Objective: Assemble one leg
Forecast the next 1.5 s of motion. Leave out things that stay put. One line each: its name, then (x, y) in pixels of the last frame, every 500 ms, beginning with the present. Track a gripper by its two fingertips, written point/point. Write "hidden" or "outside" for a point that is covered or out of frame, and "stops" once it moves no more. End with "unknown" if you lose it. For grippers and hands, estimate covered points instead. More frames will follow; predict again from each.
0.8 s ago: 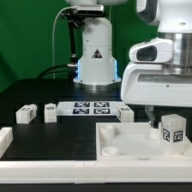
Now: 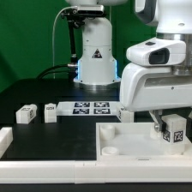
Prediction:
white square tabletop: (143, 145) (136, 142) (129, 139) (128, 142)
white table leg with tags: (173, 135) (168, 135) (163, 135) (158, 135)
gripper: (162, 131)/(188, 128) (167, 130)/(183, 129) (159, 128)/(176, 132) (146, 123)/(166, 132)

